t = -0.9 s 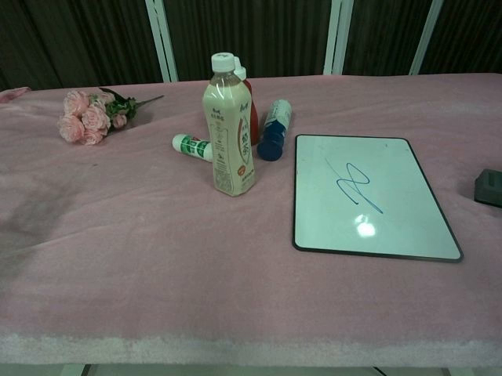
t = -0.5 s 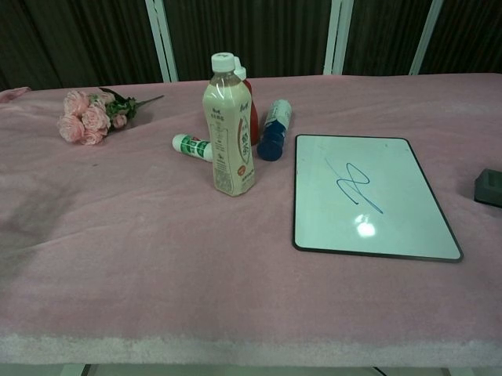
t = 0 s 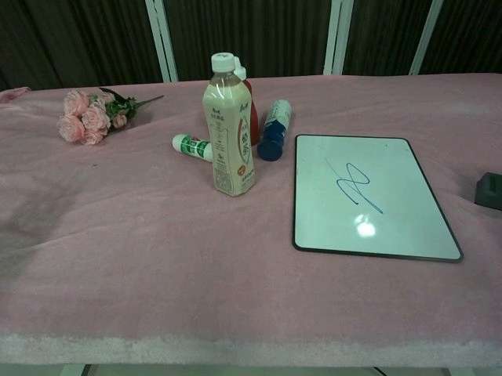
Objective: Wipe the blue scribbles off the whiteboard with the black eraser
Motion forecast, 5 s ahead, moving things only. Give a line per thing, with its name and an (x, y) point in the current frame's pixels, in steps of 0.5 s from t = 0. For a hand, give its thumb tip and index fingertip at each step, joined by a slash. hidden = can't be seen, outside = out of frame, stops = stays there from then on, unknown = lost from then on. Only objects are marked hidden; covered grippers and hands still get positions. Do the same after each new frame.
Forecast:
black eraser: (497, 192) (499, 186) (476, 133) (369, 153) (377, 159) (373, 161) (366, 170) (351, 184) (358, 215) (365, 223) (389, 190)
five-fingered robot hand: outside outside (466, 144)/(486, 113) (353, 162)/(362, 134) (361, 169)/(371, 142) (357, 172)/(367, 144) (349, 181)/(359, 153) (335, 197)/(343, 167) (341, 231)/(344, 197) (348, 242)/(350, 205) (372, 204)/(380, 172)

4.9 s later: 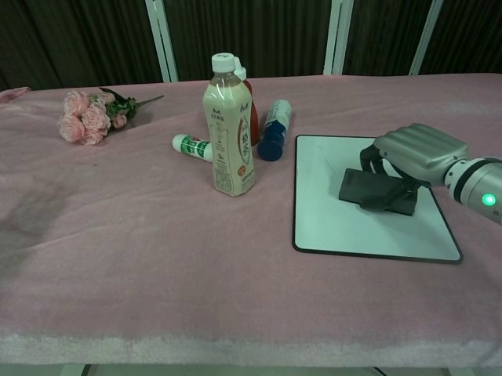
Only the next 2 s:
black eraser: (378, 192) (430, 183) (474, 179) (483, 191) (483, 191)
five-fingered robot hand: (361, 205)/(369, 174) (417, 198)/(425, 167) (465, 195)/(469, 163) (479, 190)/(471, 154) (488, 116)/(500, 82)

